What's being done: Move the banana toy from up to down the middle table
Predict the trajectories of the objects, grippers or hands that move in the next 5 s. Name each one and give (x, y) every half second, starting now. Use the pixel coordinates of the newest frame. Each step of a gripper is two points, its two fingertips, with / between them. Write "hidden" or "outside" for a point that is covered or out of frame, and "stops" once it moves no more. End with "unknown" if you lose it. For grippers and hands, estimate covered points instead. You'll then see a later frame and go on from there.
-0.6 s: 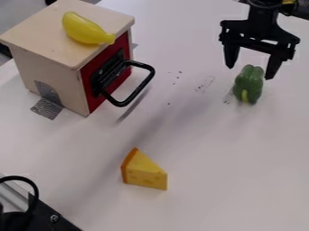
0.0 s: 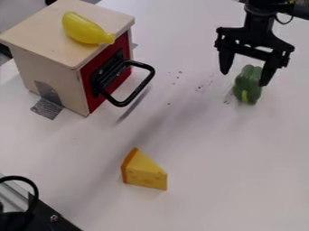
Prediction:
yellow toy banana: (87, 30) (87, 30) (87, 30) (87, 30) (87, 30) (78, 30) (80, 31) (102, 35) (184, 47) (226, 108) (232, 135)
black robot gripper: (225, 74)/(262, 86) (175, 48)/(216, 57) (126, 22)/(170, 28) (91, 15)/(135, 18) (66, 24)/(109, 24) (56, 39)/(98, 35) (64, 43)/(98, 40) (89, 47)/(115, 46) (168, 58)/(196, 61) (210, 113)/(236, 121) (217, 136)/(242, 145)

